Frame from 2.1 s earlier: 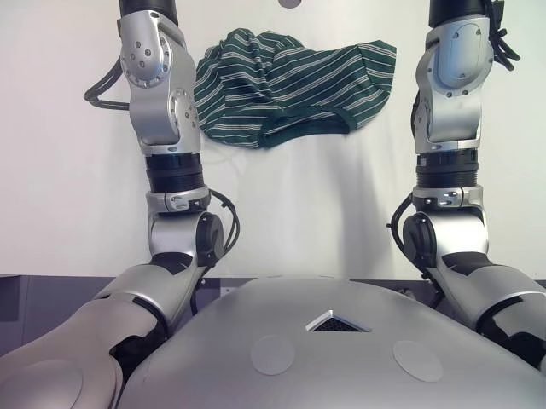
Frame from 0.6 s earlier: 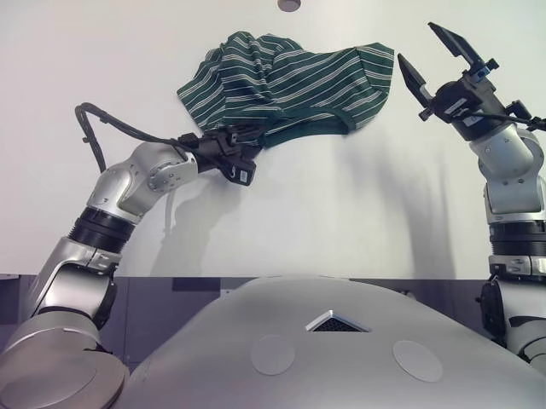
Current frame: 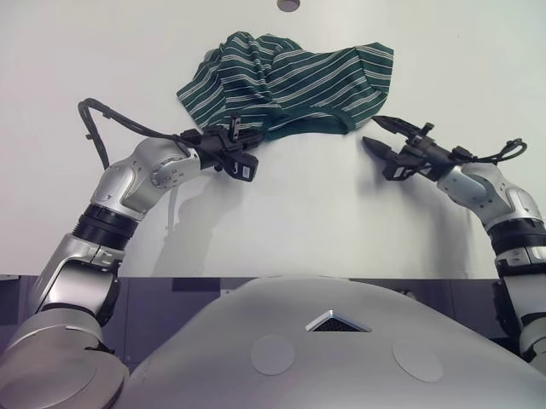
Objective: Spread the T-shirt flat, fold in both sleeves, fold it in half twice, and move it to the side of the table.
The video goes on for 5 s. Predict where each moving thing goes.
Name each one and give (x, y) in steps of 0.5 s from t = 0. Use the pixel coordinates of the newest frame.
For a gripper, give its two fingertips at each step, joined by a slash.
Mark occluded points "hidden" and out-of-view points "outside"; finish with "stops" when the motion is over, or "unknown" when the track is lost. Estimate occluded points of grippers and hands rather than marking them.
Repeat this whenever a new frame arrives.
green striped T-shirt: (287, 89) (288, 87) (305, 86) (314, 101) (316, 32) (304, 135) (307, 178) (307, 90) (313, 46) (317, 26) hidden
left gripper: (265, 133)/(264, 138) (267, 121)/(265, 126) (267, 116)/(265, 121) (233, 57)/(230, 62) outside (240, 178)/(238, 184) (243, 222)/(239, 229) (242, 139)/(240, 145) outside outside outside
right gripper: (371, 118)/(362, 137) (363, 106)/(362, 117) (403, 87)/(404, 94) (413, 32)/(414, 38) outside (379, 190)/(381, 196) (401, 167)/(404, 175) (392, 146)/(393, 151) outside outside outside

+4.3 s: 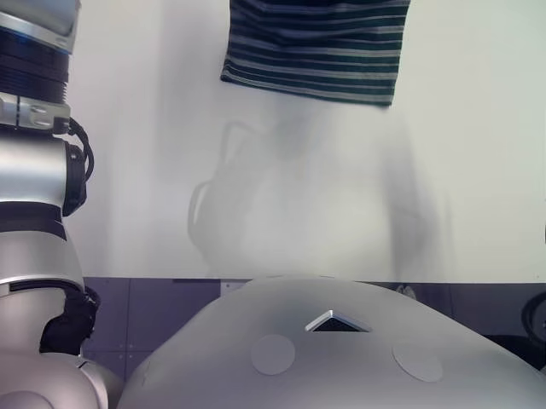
green striped T-shirt: (317, 26) hidden hidden (319, 19) (294, 107) (285, 163) (288, 166) (305, 130) (304, 132) (294, 129) (303, 99)
left gripper: outside outside outside outside (223, 186)/(219, 191) (261, 147)/(255, 168) (264, 97)/(263, 119) outside outside (264, 150)/(264, 169) (264, 101)/(262, 117)
right gripper: outside outside outside outside (387, 170)/(388, 175) (382, 113)/(382, 131) (359, 72)/(356, 92) outside outside (331, 93)/(327, 115) (349, 81)/(344, 103)

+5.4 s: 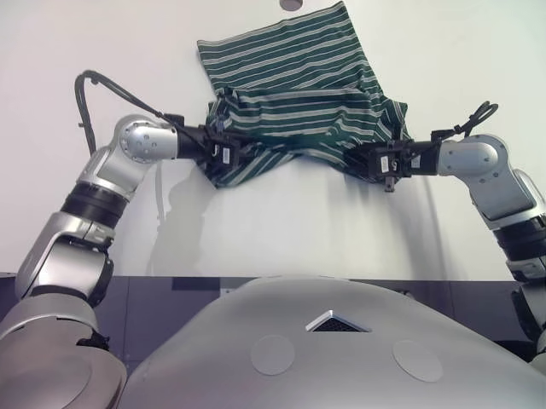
green striped T-shirt: (301, 101) (299, 109) (296, 117) (296, 125) (302, 131) (309, 138) (308, 135) (302, 126) (296, 117) stops
left gripper: (258, 142)/(255, 154) (258, 168)/(253, 181) (258, 193)/(251, 208) (259, 207)/(252, 224) (263, 177)/(259, 194) (268, 147)/(267, 164) (271, 109)/(271, 125) (274, 66)/(272, 82) (276, 24)/(273, 38) (253, 44)/(250, 56) (213, 106)/(211, 116)
right gripper: (346, 152)/(346, 169) (334, 128)/(333, 146) (322, 104)/(321, 123) (321, 93)/(319, 113) (362, 137)/(364, 156) (403, 182)/(408, 198) (405, 167)/(407, 184) (381, 114)/(377, 132) (357, 60)/(346, 80) (352, 56)/(337, 76) (359, 87)/(342, 102)

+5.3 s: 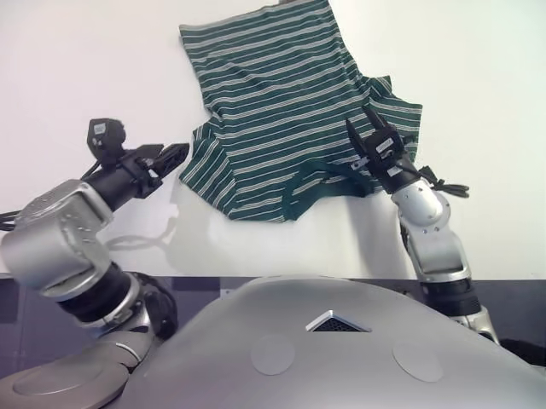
left gripper: (189, 143)/(188, 152) (190, 153)/(188, 161) (190, 163)/(188, 169) (205, 131)/(212, 136) (229, 72)/(252, 76) (254, 12)/(292, 15) (363, 52)/(344, 79) (334, 66)/(325, 98) (265, 66)/(287, 99) (218, 48)/(253, 98) (192, 58)/(225, 119)
right gripper: (363, 105)/(346, 118) (364, 104)/(346, 118) (365, 103)/(346, 117) (385, 97)/(364, 108) (418, 86)/(395, 92) (452, 75)/(425, 77) (429, 103)/(412, 99) (402, 105)/(389, 105) (378, 97)/(366, 104) (414, 58)/(392, 78) (449, 49)/(421, 78)

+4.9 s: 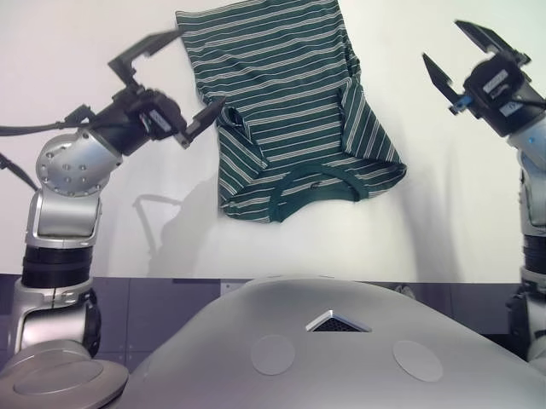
green striped T-shirt: (289, 111) (289, 111) (289, 111) (292, 120) (300, 146) (305, 159) (300, 123) (299, 123) (302, 123) (312, 124) (322, 125)
left gripper: (185, 30)/(227, 98) (220, 170)/(215, 204) (245, 168)/(241, 202) (250, 183)/(244, 203) (247, 197)/(242, 212) (244, 179)/(241, 191) (231, 70)/(230, 80) (194, 79)/(189, 91) outside outside outside
right gripper: (455, 20)/(422, 53) (424, 161)/(415, 181) (390, 143)/(382, 164) (388, 161)/(387, 171) (403, 185)/(404, 195) (408, 178)/(411, 188) (380, 74)/(380, 81) (351, 75)/(347, 85) (264, 117)/(256, 133) (334, 121)/(329, 136) (405, 126)/(402, 139)

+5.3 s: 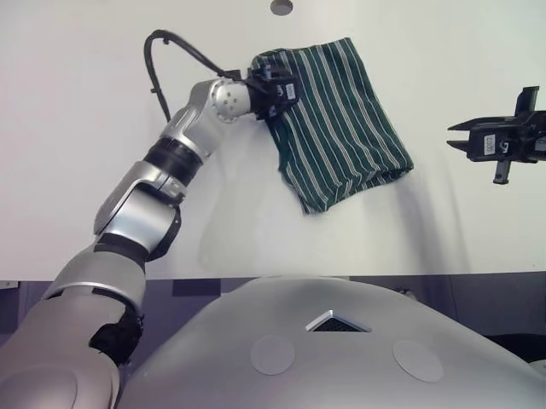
green striped T-shirt: (328, 125) (328, 125) (326, 123) (323, 120) (319, 120) (322, 138) (327, 170) (324, 142) (318, 126) (268, 100) (188, 61)
left gripper: (288, 73)/(291, 92) (280, 167)/(285, 210) (309, 161)/(308, 197) (321, 158)/(317, 182) (305, 168)/(303, 177) (291, 185)/(289, 192) (279, 195)/(276, 204) (286, 114)/(285, 120) (253, 37)/(304, 40) (207, 4)/(264, 10) (166, 12)/(175, 26)
right gripper: (447, 129)/(446, 141) (433, 140)/(428, 159) (411, 142)/(407, 158) (389, 148)/(387, 159) (376, 157)/(377, 164) (383, 171)/(385, 179) (401, 199)/(402, 208) (383, 139)/(384, 146) (420, 93)/(411, 88) (449, 67)/(430, 55) (443, 47)/(421, 38)

